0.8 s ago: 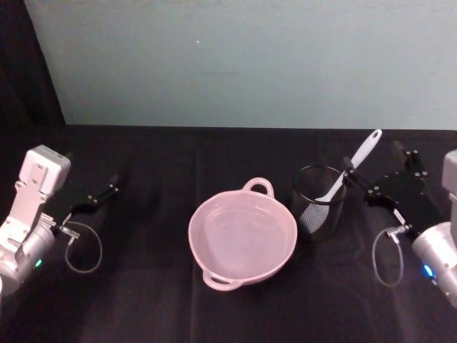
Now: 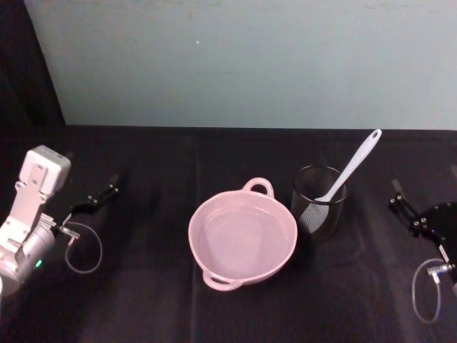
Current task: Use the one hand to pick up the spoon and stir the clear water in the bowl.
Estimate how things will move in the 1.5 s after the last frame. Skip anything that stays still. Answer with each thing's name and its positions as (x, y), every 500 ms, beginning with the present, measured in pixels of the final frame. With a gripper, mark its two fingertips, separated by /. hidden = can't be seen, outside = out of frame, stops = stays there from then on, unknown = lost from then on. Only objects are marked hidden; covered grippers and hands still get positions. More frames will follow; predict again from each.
robot's right gripper: (395, 187)/(450, 173) (396, 202)/(447, 193) stops

